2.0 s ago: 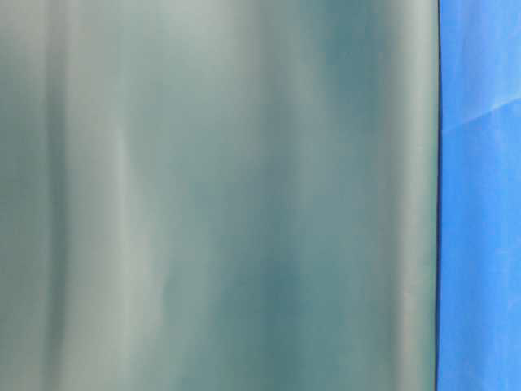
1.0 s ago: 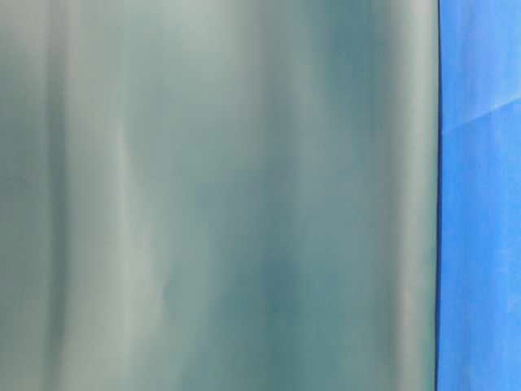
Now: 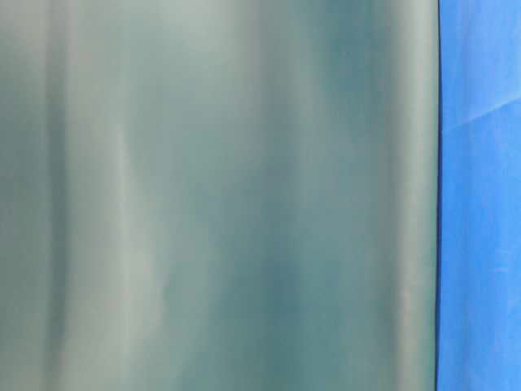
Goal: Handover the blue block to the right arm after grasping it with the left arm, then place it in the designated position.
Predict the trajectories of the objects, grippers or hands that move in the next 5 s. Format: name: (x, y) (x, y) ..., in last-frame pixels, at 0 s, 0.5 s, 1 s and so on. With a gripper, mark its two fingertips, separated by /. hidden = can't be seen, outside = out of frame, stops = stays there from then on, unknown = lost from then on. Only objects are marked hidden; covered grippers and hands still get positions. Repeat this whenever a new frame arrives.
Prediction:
left gripper: outside (160, 300)/(183, 287) (184, 188)/(202, 196) (250, 171)/(257, 182) (311, 184)/(313, 190) (322, 186)/(322, 191) (322, 186)/(322, 191) (320, 183)/(321, 188) (373, 188)/(372, 193) (475, 175)/(467, 182) outside

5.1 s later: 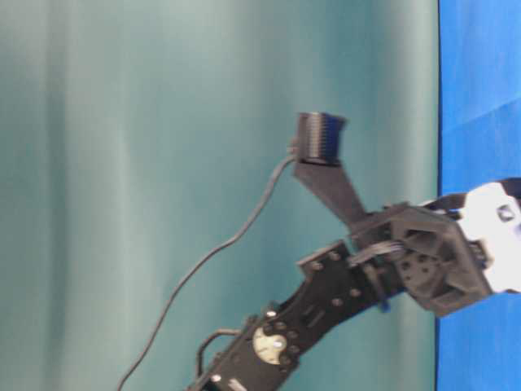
blue block: hidden hidden hidden (477, 211) (335, 204) (279, 201) (278, 202) (277, 202) (259, 208) (192, 233) (138, 263)
left gripper: outside outside outside (489, 204)/(488, 209) (363, 199)/(359, 203) (306, 195)/(305, 200) (305, 195)/(304, 200) (304, 195)/(303, 200) (283, 200)/(284, 206) (206, 216)/(215, 226) (144, 242)/(162, 253)

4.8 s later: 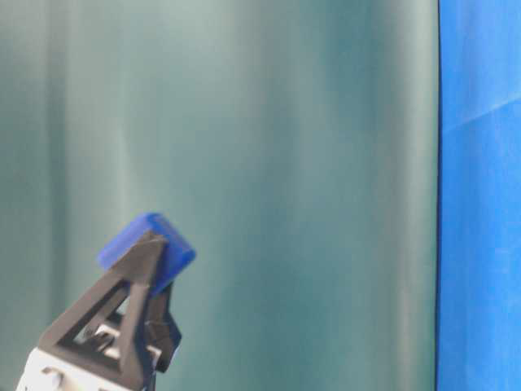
blue block: (147, 257) (128, 270) (125, 273) (126, 274) (126, 274) (125, 274) stops
left gripper: (155, 235)/(169, 246) (132, 250)/(153, 260) (127, 253)/(150, 262) stops
right gripper: outside outside outside outside outside outside outside outside outside (67, 195)/(162, 170) (71, 264)/(169, 244)

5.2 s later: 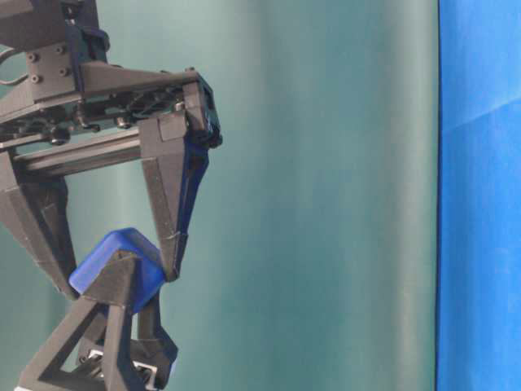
blue block: (121, 274) (123, 275) (125, 275) (120, 275) (122, 275) (119, 222) (112, 136) (111, 83) (120, 77) (129, 70) (131, 68)
left gripper: (126, 253)/(150, 263) (129, 254)/(151, 264) (131, 254)/(153, 264) (118, 252)/(147, 267) (106, 252)/(143, 270) (102, 262)/(141, 271) (104, 278)/(141, 272) (106, 288)/(141, 272) stops
right gripper: (73, 296)/(172, 279) (77, 296)/(174, 280) (80, 296)/(176, 279) (74, 295)/(171, 279) (77, 295)/(173, 279) (78, 245)/(171, 226) (74, 163)/(161, 140) (80, 109)/(150, 87) (96, 94)/(140, 81) (113, 79)/(129, 75) (117, 77)/(129, 73)

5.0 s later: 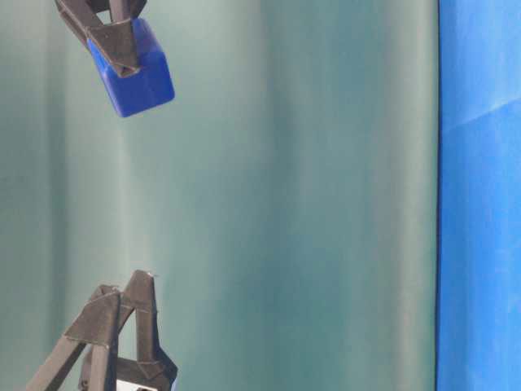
blue block: (131, 68) (132, 68) (134, 67) (175, 46) (216, 24) (227, 21) (299, 71) (434, 136) hidden hidden hidden
right gripper: (117, 77)/(129, 73) (118, 77)/(129, 73) (120, 76)/(133, 72) (161, 60)/(178, 47) (201, 43)/(224, 23) (212, 42)/(236, 19) (280, 90)/(315, 71) (411, 151)/(462, 139) (505, 213)/(516, 206) (519, 243)/(519, 237) (519, 246)/(519, 242)

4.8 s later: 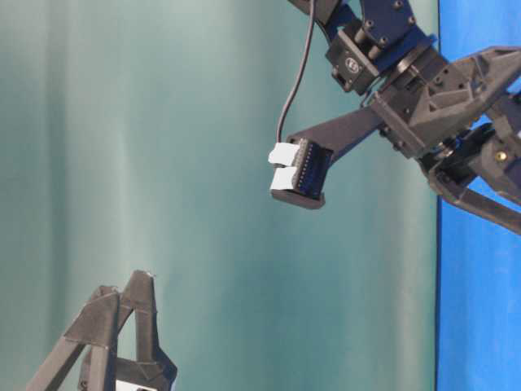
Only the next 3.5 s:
right gripper: (519, 248)/(519, 241) (519, 243)/(519, 243) (519, 236)/(519, 239) (347, 183)/(372, 178) (270, 135)/(285, 131) (196, 88)/(201, 85) (183, 86)/(188, 84) (171, 83)/(175, 82)

